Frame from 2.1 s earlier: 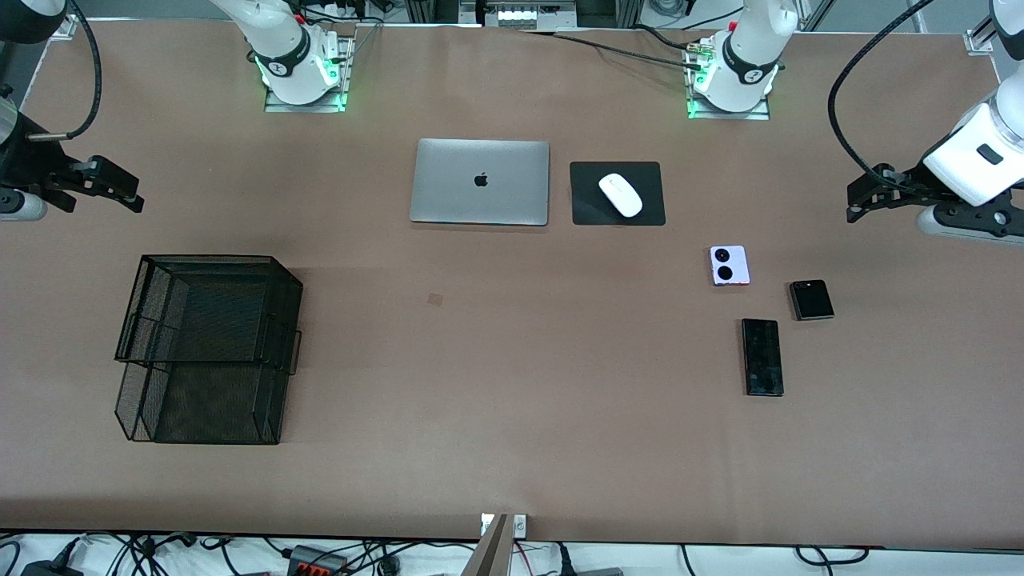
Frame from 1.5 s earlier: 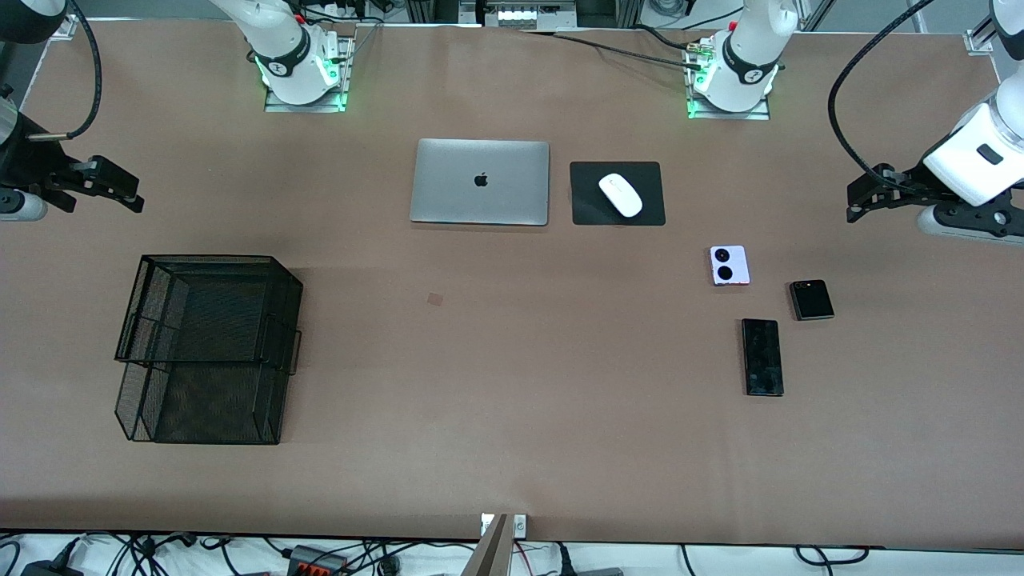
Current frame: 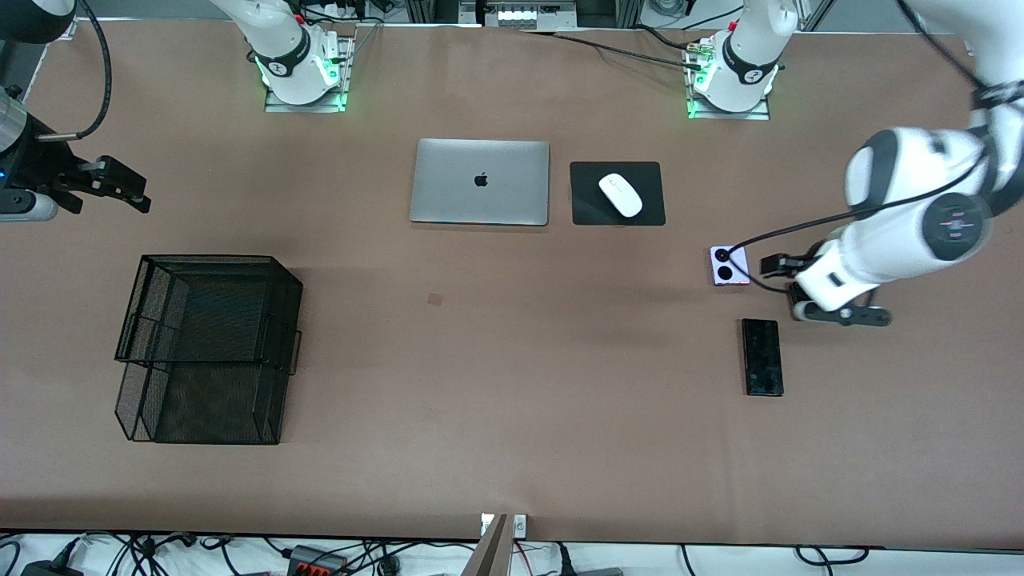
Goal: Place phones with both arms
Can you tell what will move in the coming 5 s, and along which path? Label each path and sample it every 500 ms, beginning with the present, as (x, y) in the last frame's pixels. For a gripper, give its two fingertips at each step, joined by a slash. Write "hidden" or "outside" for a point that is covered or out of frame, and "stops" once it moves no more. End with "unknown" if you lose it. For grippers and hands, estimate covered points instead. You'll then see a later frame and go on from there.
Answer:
lilac flip phone: (730, 266) (730, 266) (730, 266) (731, 268) (733, 273) (734, 277) hidden hidden hidden (506, 294) (506, 294)
robot's left gripper: (767, 273)/(816, 278) (727, 277)/(770, 280) (716, 270)/(756, 271) (707, 270)/(746, 272) (710, 273)/(744, 274) (712, 283)/(750, 286) (596, 300)/(635, 308) (496, 297)/(531, 303) (483, 296)/(523, 301) (581, 312)/(626, 310) (721, 346)/(769, 346)
robot's right gripper: (82, 209)/(144, 208) (82, 209)/(144, 209) (81, 209)/(144, 209) (81, 211)/(144, 210) (82, 212)/(145, 211) (83, 213)/(146, 212) (83, 213)/(146, 212) (88, 219)/(150, 217) (95, 221)/(157, 219) (111, 230)/(173, 226) (227, 267)/(283, 255)

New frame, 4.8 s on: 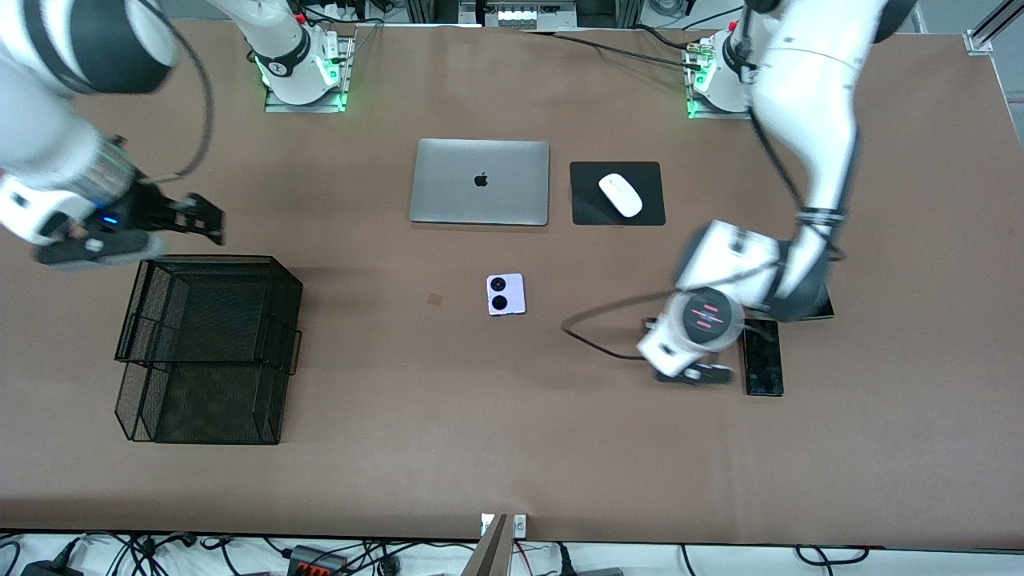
lilac flip phone: (506, 294) (506, 294) (506, 294) (506, 294) (506, 294) (486, 298) (452, 304) (419, 310) (343, 301) (257, 291) (232, 294)
long black smartphone: (762, 357) (762, 357) (762, 357) (762, 357) (762, 357) (752, 351) (735, 342) (719, 332) (621, 313) (521, 299) (490, 293)
robot's left gripper: (660, 328)/(707, 328) (758, 363)/(805, 367) (742, 363)/(786, 367) (744, 359)/(786, 363) (738, 357)/(778, 361) (741, 358)/(776, 362) (745, 354)/(781, 358) (726, 344)/(764, 351) (603, 309)/(640, 315) (496, 308)/(530, 308) (465, 288)/(499, 288)
robot's right gripper: (160, 250)/(219, 242) (317, 284)/(367, 269) (418, 299)/(462, 287) (468, 297)/(510, 290) (481, 296)/(522, 291) (485, 300)/(525, 295) (487, 300)/(523, 296) (449, 306)/(488, 306) (312, 300)/(353, 309) (229, 290)/(271, 296) (213, 291)/(254, 297)

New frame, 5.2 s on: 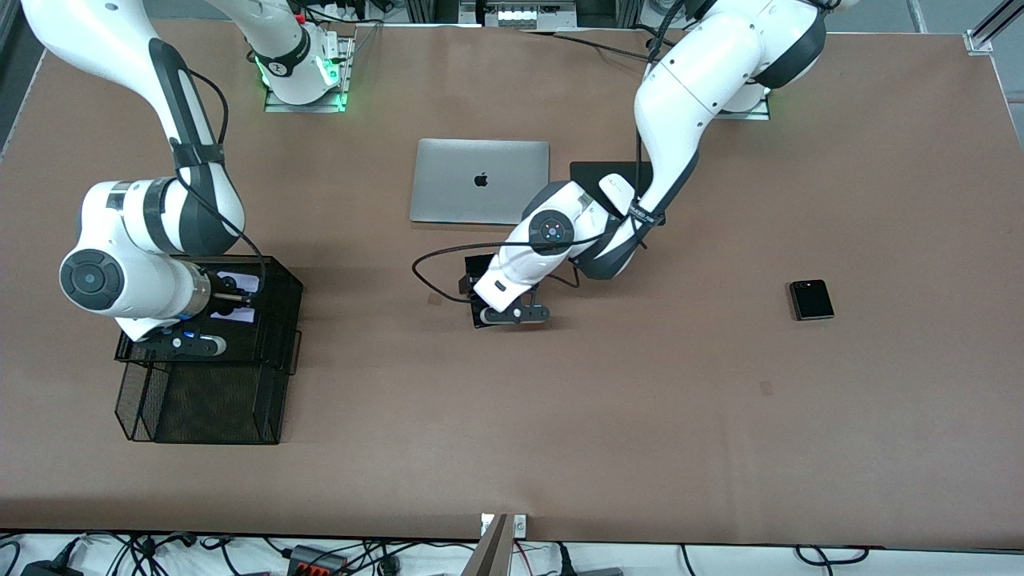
long black smartphone: (486, 291) (486, 291) (486, 291) (486, 291) (486, 291) (486, 291) (487, 292) (425, 293) (319, 294) (273, 299) (226, 304)
small black flip phone: (811, 299) (811, 299) (811, 299) (811, 299) (811, 299) (811, 299) (810, 299) (809, 300) (806, 301) (708, 296) (609, 291)
robot's left gripper: (468, 293)/(507, 292) (568, 303)/(612, 300) (723, 321)/(770, 320) (796, 309)/(840, 307) (799, 305)/(839, 303) (790, 304)/(831, 305) (793, 304)/(835, 304) (792, 300)/(826, 300) (789, 303)/(824, 304) (668, 297)/(705, 300) (541, 292)/(575, 294)
robot's right gripper: (216, 296)/(256, 302) (204, 305)/(253, 310) (324, 300)/(374, 292) (440, 299)/(482, 284) (467, 291)/(504, 276) (466, 293)/(504, 278) (469, 293)/(504, 279) (447, 302)/(482, 293) (288, 294)/(332, 296) (177, 289)/(220, 291) (153, 292)/(193, 291)

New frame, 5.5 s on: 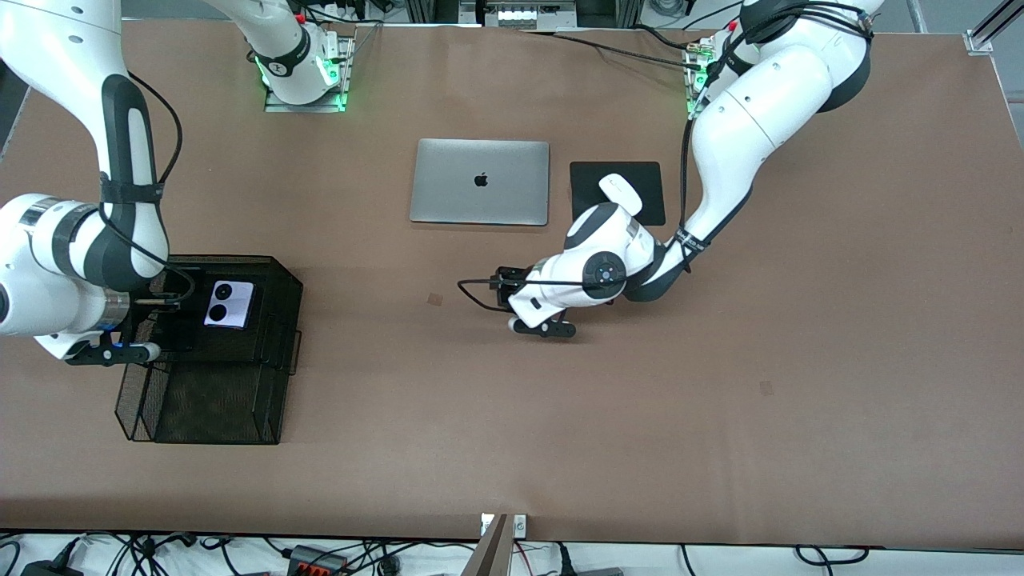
small black flip phone: (514, 286) (508, 283) (502, 280) (499, 278) (499, 278) (499, 278) (499, 278) (499, 278) (499, 283) (420, 307) (312, 337)
robot's left gripper: (495, 285)/(526, 289) (481, 275)/(519, 282) (560, 299)/(603, 304) (672, 299)/(725, 309) (795, 281)/(854, 294) (842, 240)/(906, 248) (849, 231)/(913, 238) stops
robot's right gripper: (151, 304)/(198, 303) (176, 310)/(228, 308) (270, 324)/(320, 319) (351, 321)/(398, 313) (442, 311)/(485, 303) (472, 296)/(513, 291) (481, 293)/(521, 287) (481, 293)/(520, 287) (480, 293)/(514, 289) (382, 332)/(424, 334) (256, 368)/(299, 373)

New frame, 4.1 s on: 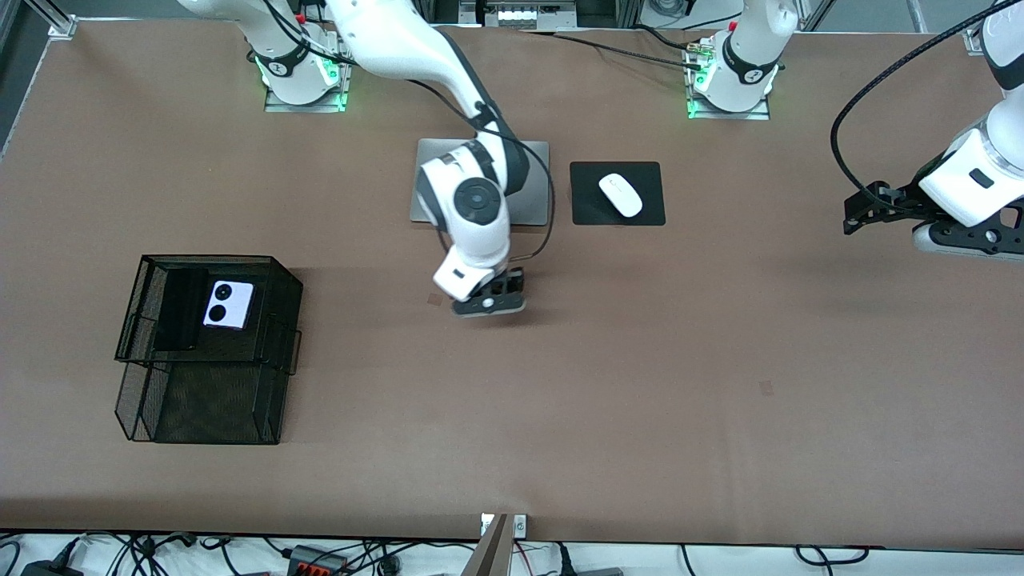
small black flip phone: (499, 285) (391, 315) (284, 345) (192, 373) (191, 382) (190, 392) (187, 402) (197, 398) (207, 393) stops
robot's right gripper: (467, 302)/(502, 299) (351, 342)/(392, 347) (220, 373)/(264, 378) (175, 381)/(217, 384) (179, 396)/(220, 399) (169, 410)/(213, 410) (158, 425)/(204, 424) (172, 422)/(215, 421) (184, 414)/(225, 415) (179, 410)/(228, 411) (151, 408)/(205, 406)

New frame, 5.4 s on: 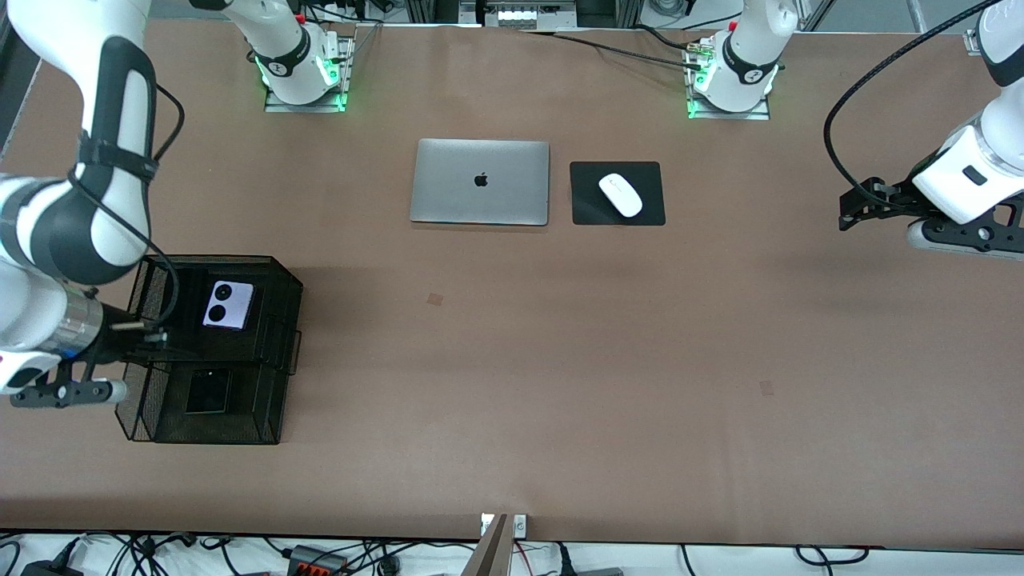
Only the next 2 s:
robot's right gripper: (147, 359)/(200, 356) (125, 312)/(183, 308) (105, 306)/(163, 302) (72, 278)/(134, 275) (83, 242)/(144, 240)

